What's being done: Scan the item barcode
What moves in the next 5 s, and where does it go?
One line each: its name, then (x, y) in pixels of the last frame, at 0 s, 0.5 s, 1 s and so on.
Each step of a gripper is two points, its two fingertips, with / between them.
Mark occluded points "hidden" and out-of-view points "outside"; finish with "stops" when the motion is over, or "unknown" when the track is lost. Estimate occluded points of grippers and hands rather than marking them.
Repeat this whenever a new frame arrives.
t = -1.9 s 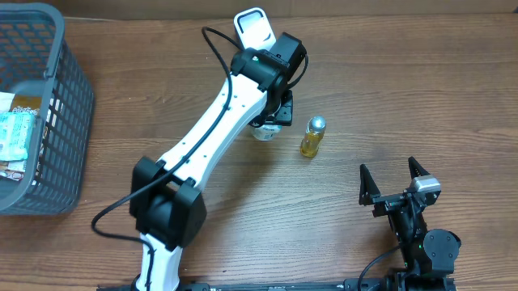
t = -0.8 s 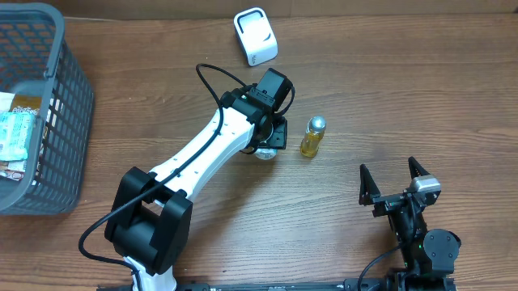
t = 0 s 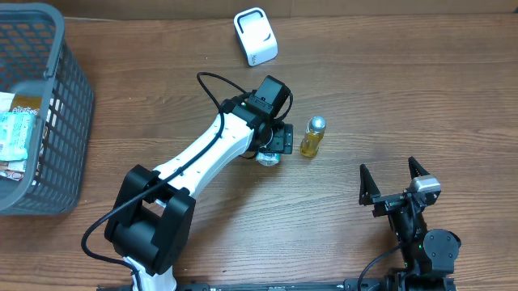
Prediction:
small teal tissue pack: (269, 145) (269, 145) (269, 145) (269, 145) (268, 146) (268, 147) (264, 139) (250, 135) (245, 138) (256, 142) (253, 145)
green-lidded jar: (269, 148) (269, 148) (269, 148) (269, 148) (269, 148) (269, 148) (269, 148) (269, 148) (272, 149) (279, 150) (281, 150)
robot's left gripper: (253, 144)/(286, 144) (243, 120)/(276, 115) (250, 135)/(271, 132) (251, 141)/(269, 139) (255, 145)/(267, 144) (262, 145)/(263, 144) (259, 136)/(259, 136) (237, 131)/(237, 131) (240, 136)/(240, 136) (252, 140)/(252, 140) (250, 139)/(250, 139)

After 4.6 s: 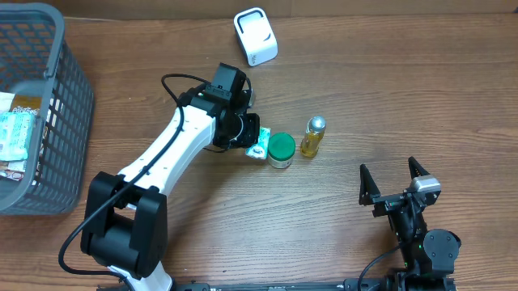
small teal tissue pack: (258, 143) (251, 146) (244, 148) (244, 156) (255, 150) (253, 149) (243, 151) (232, 154) (227, 154) stops
robot's left gripper: (254, 140)/(254, 140) (249, 140)/(249, 140) (241, 147)/(242, 147) (243, 154)/(243, 154) (256, 146)/(256, 146) (256, 138)/(256, 138) (225, 153)/(226, 153) (211, 154)/(223, 151) (213, 155)/(223, 152) (220, 159)/(227, 158) (213, 162)/(230, 160)

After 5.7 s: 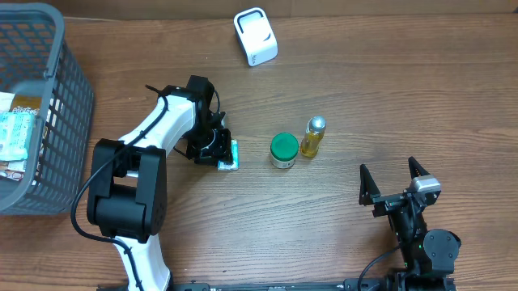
small teal tissue pack: (228, 155) (230, 155) (230, 155) (227, 153) (223, 150) (219, 147) (217, 147) (216, 148) hidden hidden (219, 150)
robot's left gripper: (218, 164)/(231, 162) (218, 163)/(231, 161) (221, 165)/(232, 162) (217, 163)/(218, 163) (224, 149)/(225, 150) (215, 148)/(215, 148) (210, 154)/(212, 155) (206, 155)/(215, 158) (210, 152)/(224, 158) (210, 138)/(235, 145) (198, 135)/(236, 140)

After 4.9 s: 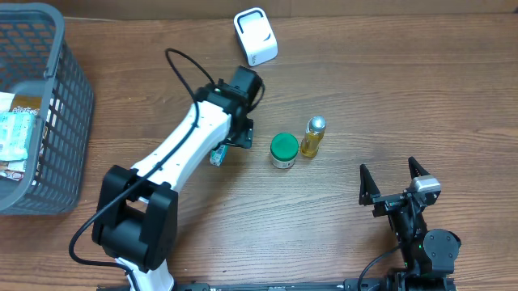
robot's left gripper: (199, 132)/(237, 137) (204, 141)/(240, 148) (203, 149)/(239, 153) (203, 151)/(239, 154) (204, 151)/(238, 155) (204, 154)/(237, 158) (206, 153)/(236, 157) (204, 153)/(233, 154) (205, 155)/(232, 156) (207, 156)/(231, 156) (216, 156)/(221, 156)

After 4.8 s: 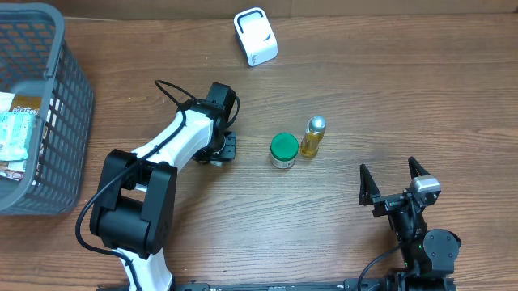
small teal tissue pack: (217, 150) (218, 150) (218, 150) (218, 150) (218, 150) (218, 150) (228, 148) (246, 154) (253, 156) (256, 157) (257, 158)
robot's left gripper: (214, 156)/(223, 156) (211, 156)/(227, 156) (207, 154)/(231, 155) (217, 147)/(220, 147) (218, 147)/(220, 147) (214, 148)/(224, 149) (226, 146)/(231, 146) (245, 154)/(253, 154) (251, 157)/(259, 157) (244, 157)/(266, 157) (238, 136)/(263, 136)

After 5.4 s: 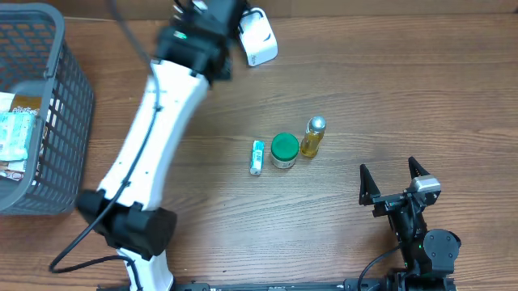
large teal wipes pack: (13, 136) (13, 136) (13, 136) (13, 136) (13, 136) (13, 136) (14, 135) (15, 136) (17, 125) (26, 94) (32, 73)
brown and white snack bag: (16, 137) (16, 137) (16, 137) (16, 137) (16, 137) (16, 137) (16, 137) (18, 137) (22, 125) (35, 89) (44, 65)
robot's left gripper: (166, 62)/(206, 62) (29, 46)/(85, 35) outside outside/(22, 115) outside/(24, 119) outside/(33, 130) outside/(35, 130) (21, 149)/(40, 140) (31, 139)/(38, 135) outside (103, 88)/(113, 84)

